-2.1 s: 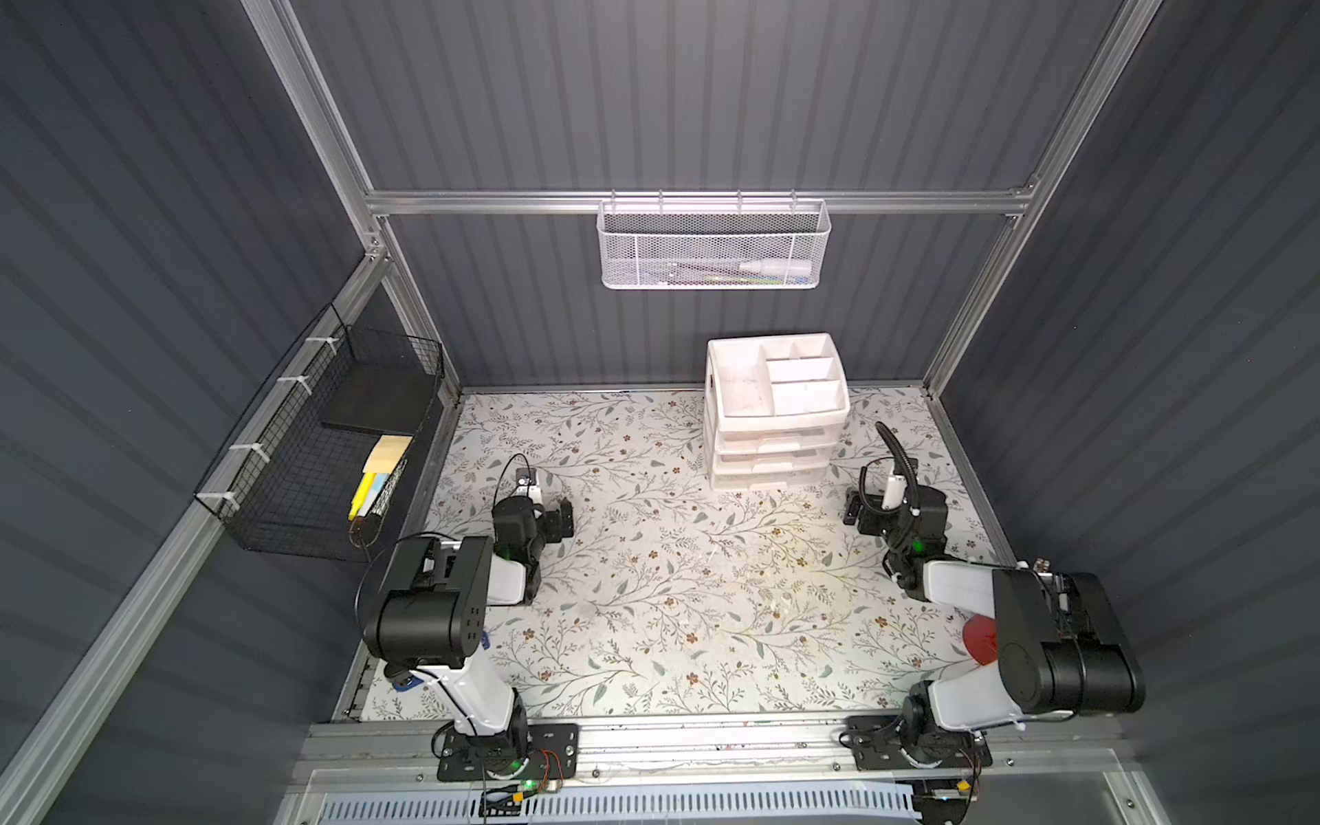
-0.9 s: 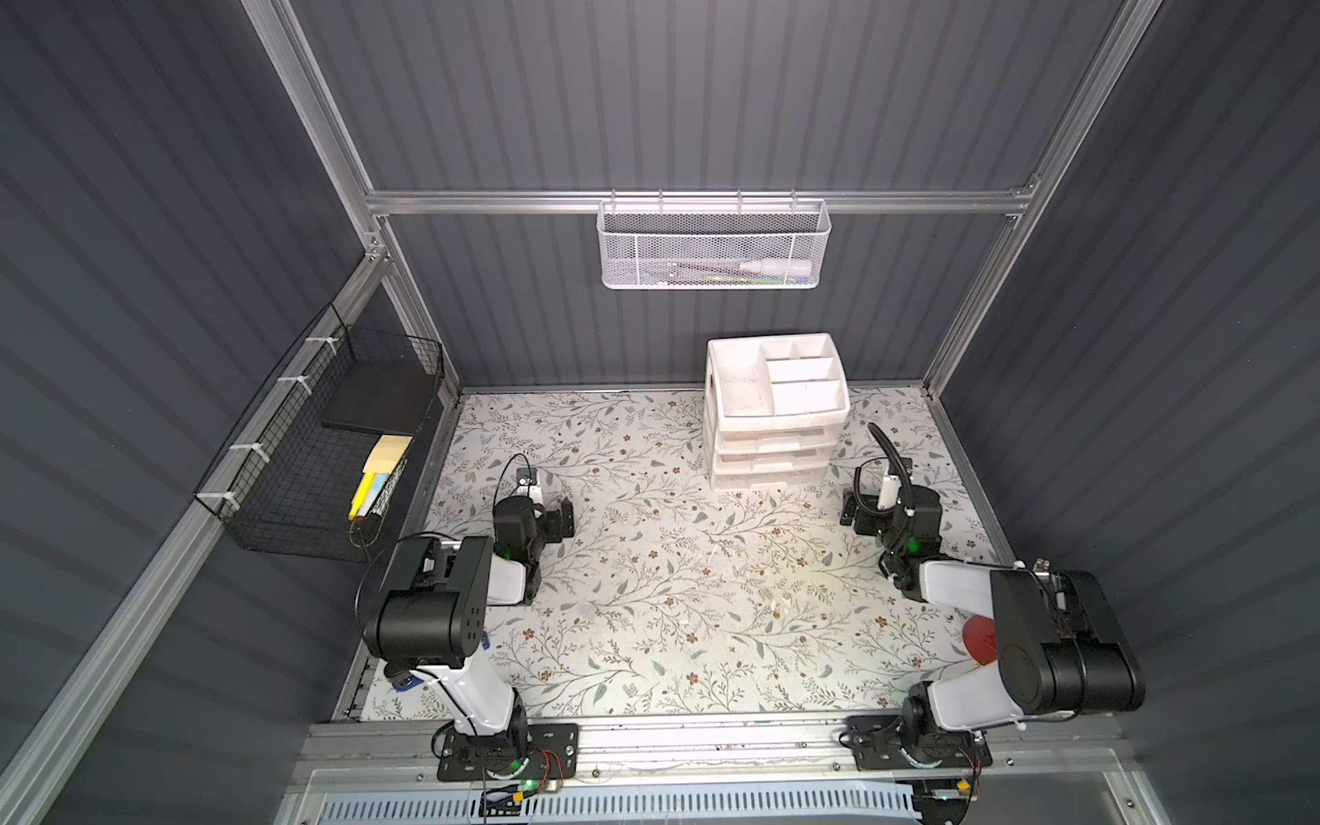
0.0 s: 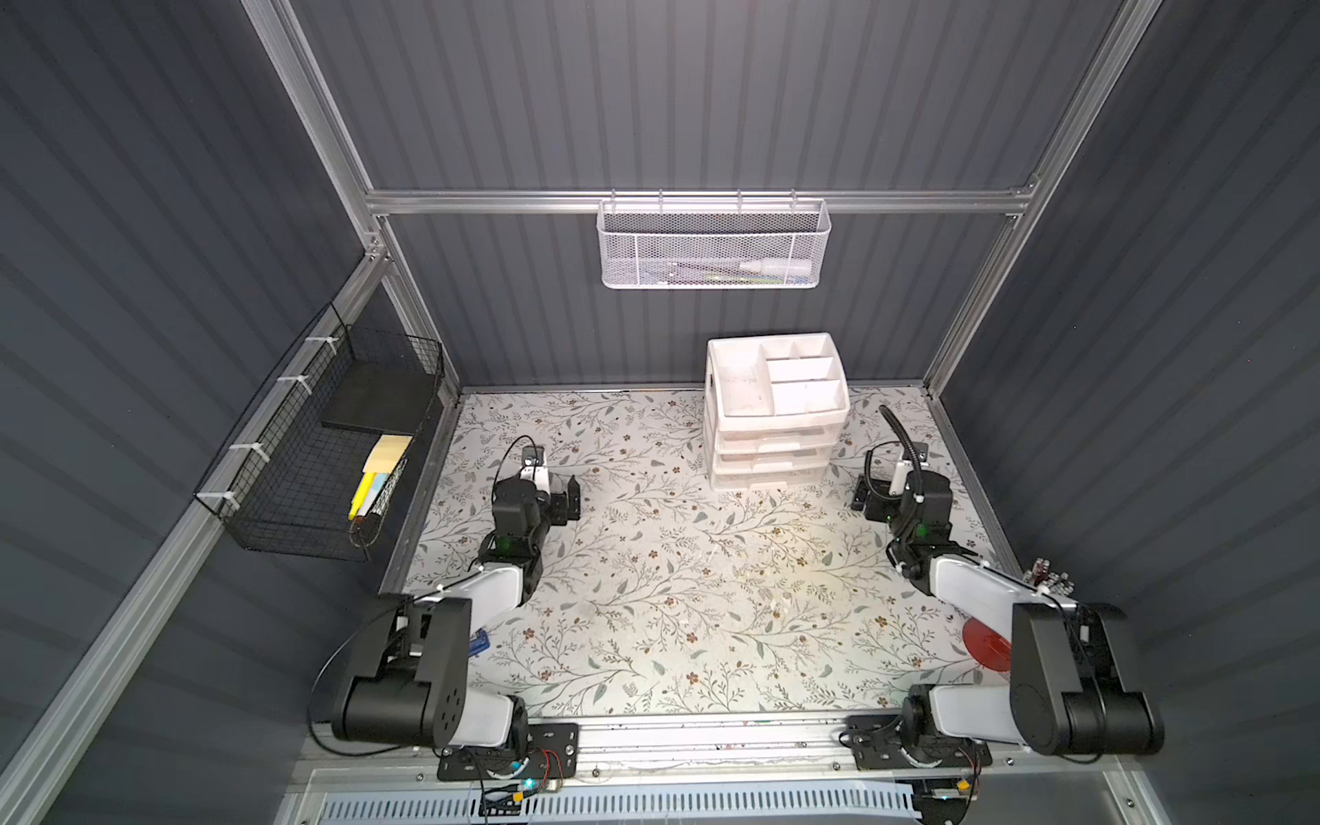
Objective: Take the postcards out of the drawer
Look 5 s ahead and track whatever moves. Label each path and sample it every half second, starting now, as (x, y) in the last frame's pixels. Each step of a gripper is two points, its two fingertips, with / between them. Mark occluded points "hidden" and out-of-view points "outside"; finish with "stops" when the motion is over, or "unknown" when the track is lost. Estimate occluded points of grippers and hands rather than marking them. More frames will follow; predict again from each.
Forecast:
white plastic drawer organizer: (775, 410) (775, 410) (775, 410) (775, 410) (775, 410) (775, 410) (770, 422) (742, 438) (700, 467) (683, 476) (683, 476)
clear plastic drawer: (778, 408) (778, 408) (778, 408) (778, 408) (778, 408) (778, 408) (771, 418) (742, 435) (700, 465) (683, 474) (683, 474)
robot's left gripper: (523, 476)/(573, 478) (530, 394)/(586, 395) (620, 326)/(670, 336) (676, 334)/(716, 345) (698, 354)/(728, 362) (707, 374)/(728, 378) (709, 375)/(714, 376) (677, 397)/(682, 397) (616, 443)/(622, 442) (599, 460)/(621, 455) (604, 431)/(649, 430)
robot's right gripper: (861, 478)/(912, 485) (895, 424)/(950, 437) (891, 427)/(937, 443) (890, 438)/(936, 454) (885, 442)/(930, 458) (882, 450)/(927, 466) (880, 452)/(926, 469) (870, 454)/(914, 470) (823, 462)/(860, 470) (797, 494)/(828, 495) (778, 517)/(801, 515)

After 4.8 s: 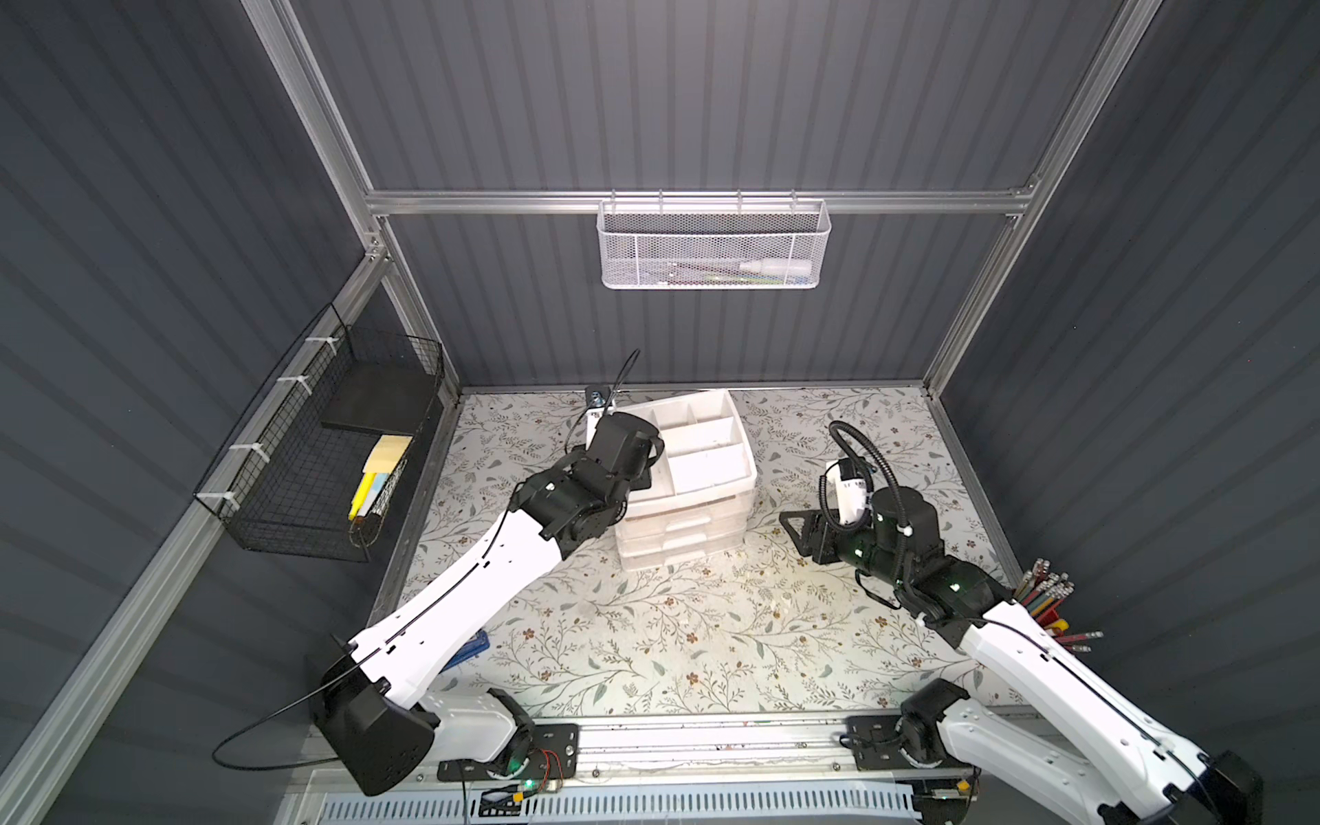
white plastic drawer organizer: (683, 476) (683, 476) (683, 476) (679, 474) (676, 470) (674, 468) (674, 468) (679, 464) (664, 467) (643, 470) (641, 470)
clear plastic drawer: (683, 474) (683, 474) (683, 474) (680, 472) (679, 468) (676, 466) (676, 466) (683, 458) (669, 459) (650, 462) (648, 462)
robot's left gripper: (601, 450)/(636, 445) (630, 379)/(671, 392) (654, 365)/(679, 388) (650, 378)/(671, 402) (653, 380)/(672, 403) (649, 383)/(663, 400) (655, 393)/(665, 405) (655, 396)/(659, 400) (624, 407)/(628, 409) (599, 420)/(604, 420) (591, 419)/(605, 420)
robot's right gripper: (782, 515)/(806, 514) (773, 519)/(794, 517) (757, 502)/(773, 500) (745, 487)/(760, 485) (742, 479)/(758, 477) (743, 473)/(760, 472) (751, 465)/(770, 464) (764, 465)/(789, 464) (771, 463)/(795, 464) (751, 473)/(773, 476) (744, 475)/(765, 479)

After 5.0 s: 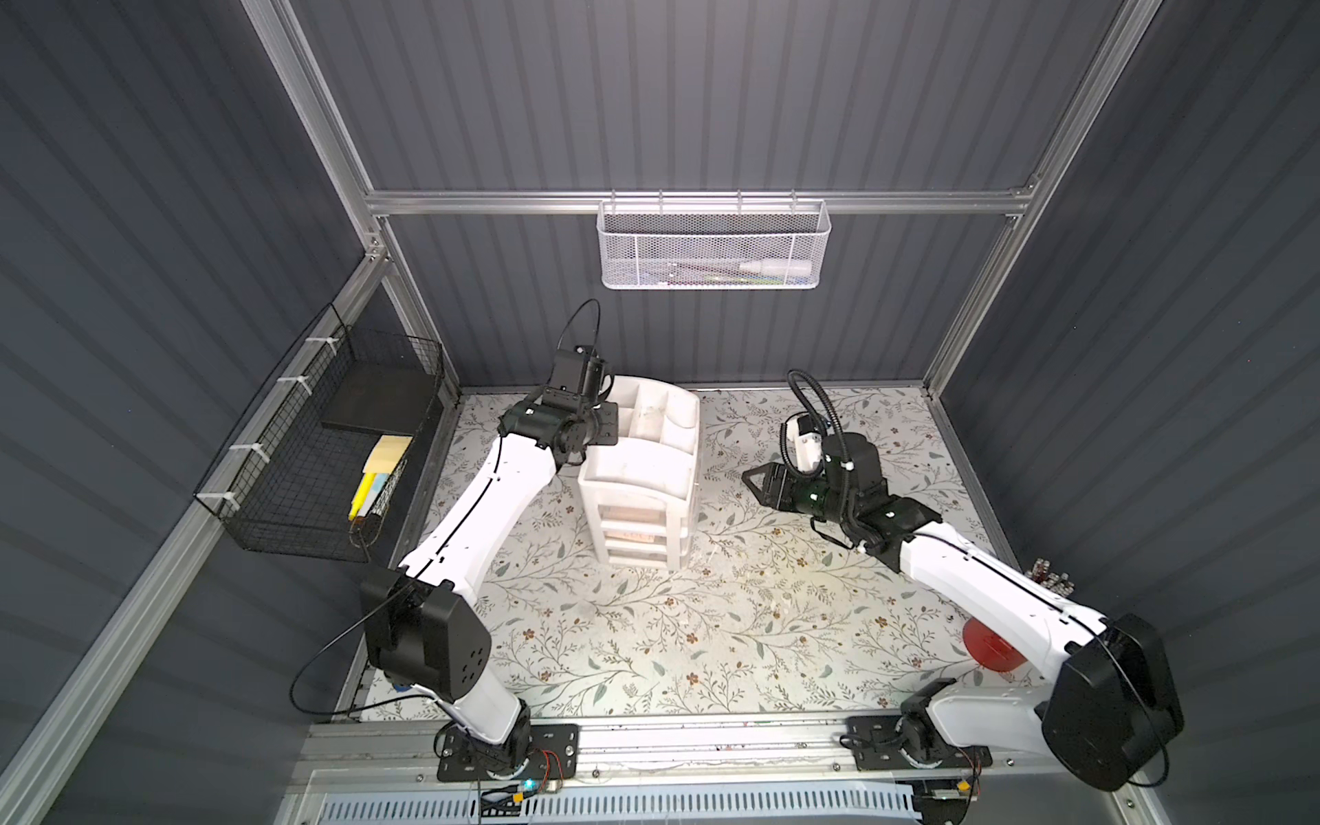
robot's right gripper: (744, 475)/(765, 479) (732, 473)/(751, 478) (707, 471)/(724, 480) (698, 466)/(709, 476) (698, 459)/(705, 469) (697, 458)/(702, 469) (698, 458)/(701, 468) (698, 460)/(701, 469) (698, 460)/(699, 468) (703, 462)/(705, 468) (704, 466)/(709, 477)

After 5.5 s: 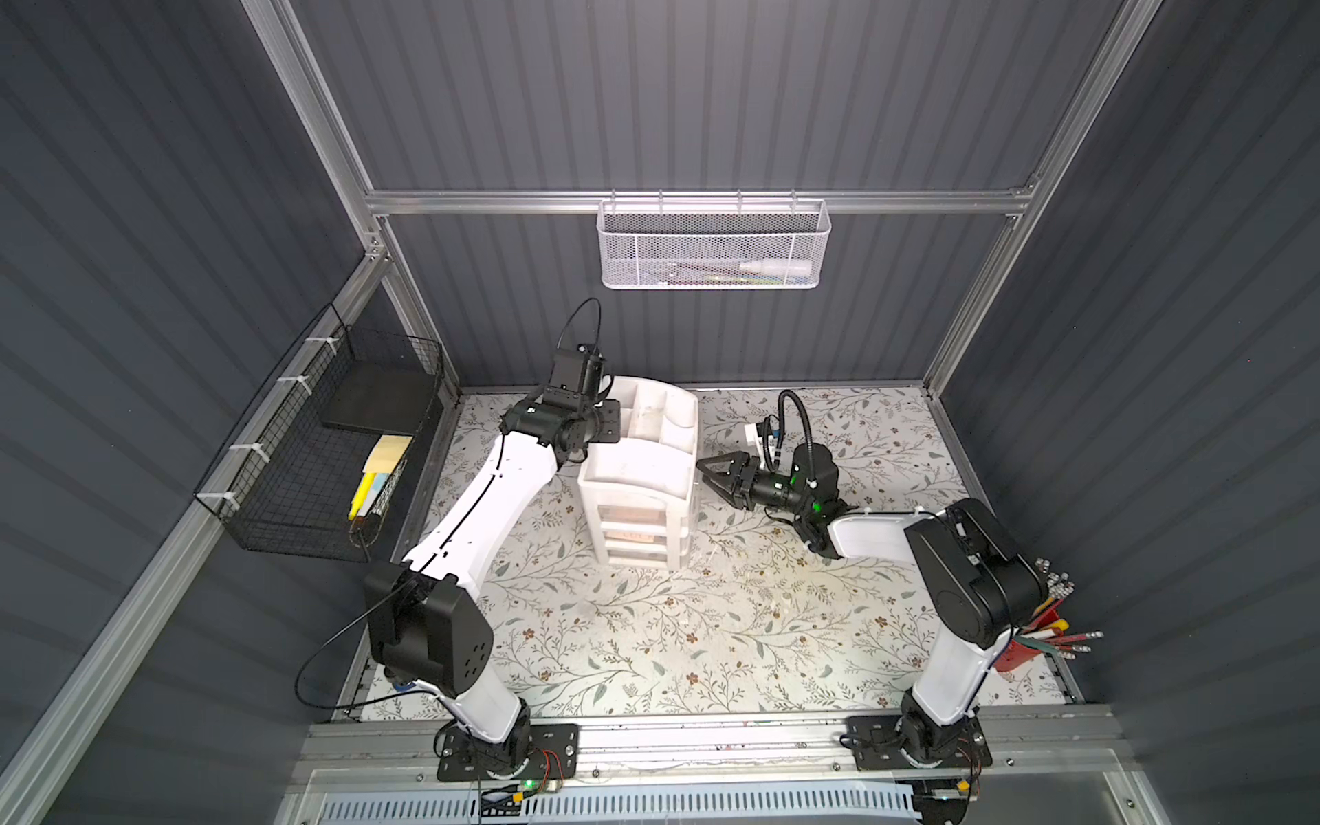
clear plastic drawer: (648, 462) (648, 462) (648, 462) (648, 462) (655, 462) (673, 463) (689, 464) stops
robot's right gripper: (696, 465)/(702, 478) (697, 456)/(699, 471) (697, 454)/(696, 469) (697, 453)/(695, 468) (704, 453)/(701, 470) (722, 452)/(718, 470) (741, 454)/(736, 472) (760, 447)/(754, 464) (736, 464)/(738, 481) stops

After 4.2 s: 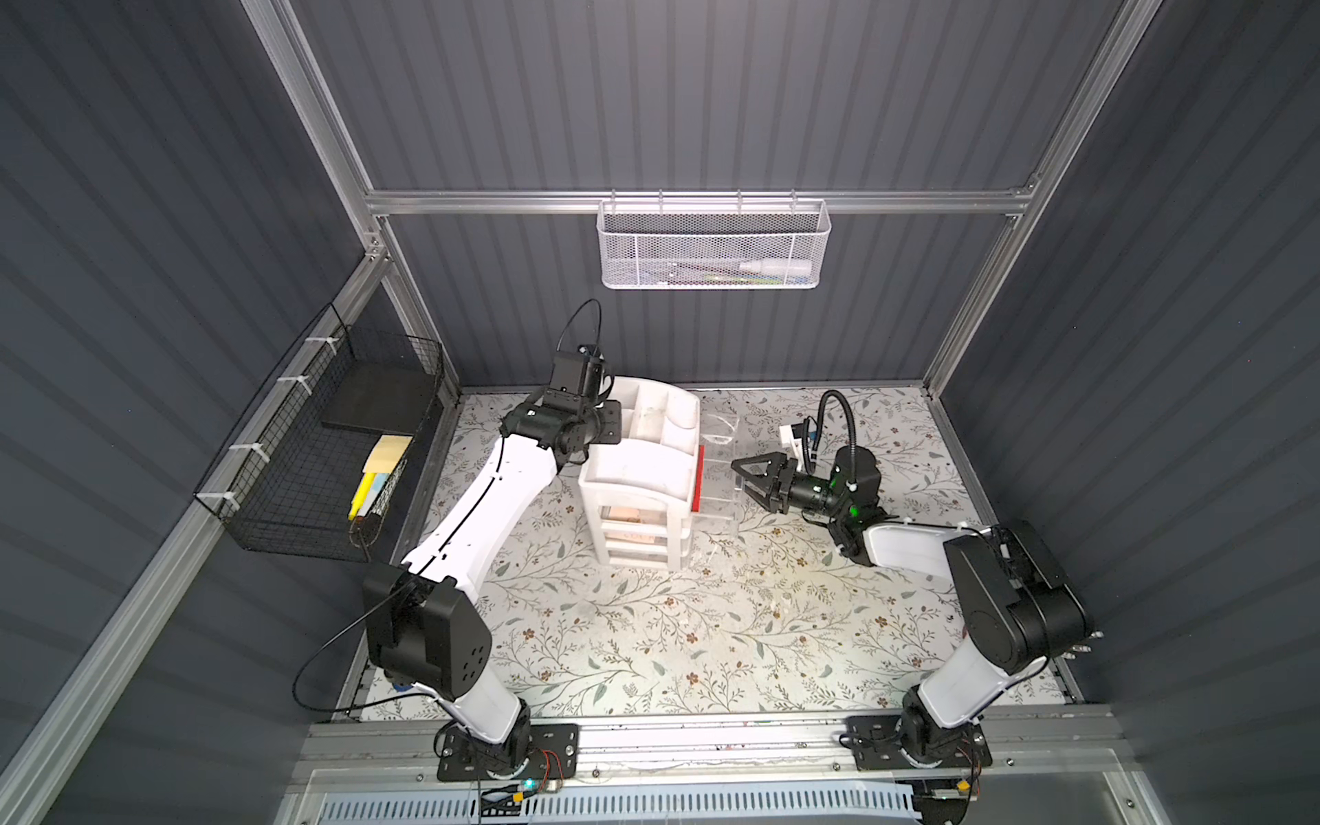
robot's right gripper: (732, 466)/(735, 480) (732, 471)/(735, 481) (736, 471)/(738, 480) (746, 474)/(749, 483) (751, 479)/(754, 488) (752, 474)/(759, 487) (753, 466)/(765, 481) (760, 446)/(779, 458) (727, 443)/(749, 447) (711, 461)/(737, 465) (703, 469)/(729, 472)

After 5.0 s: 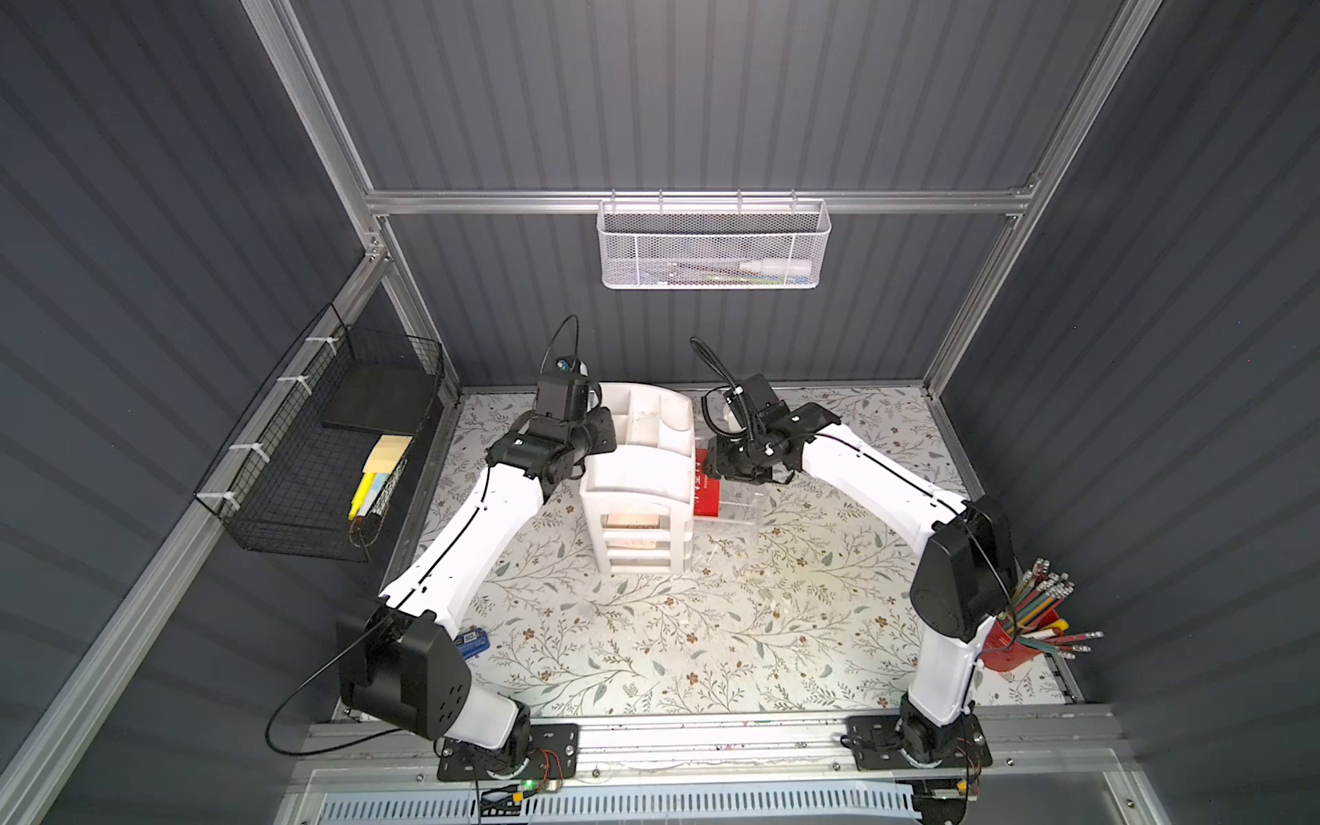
red postcard: (699, 483) (698, 481) (696, 479) (695, 477) (695, 474) (693, 472) (692, 469) (690, 468) (690, 468) (691, 466) (710, 453)
robot's right gripper: (703, 469)/(729, 472) (695, 470)/(720, 474) (688, 467)/(711, 473) (690, 463)/(712, 471) (691, 461)/(712, 469) (694, 458)/(711, 465) (692, 452)/(707, 459) (692, 450)/(700, 455) (692, 451)/(697, 454) (687, 463)/(689, 464) (711, 440)/(712, 440)

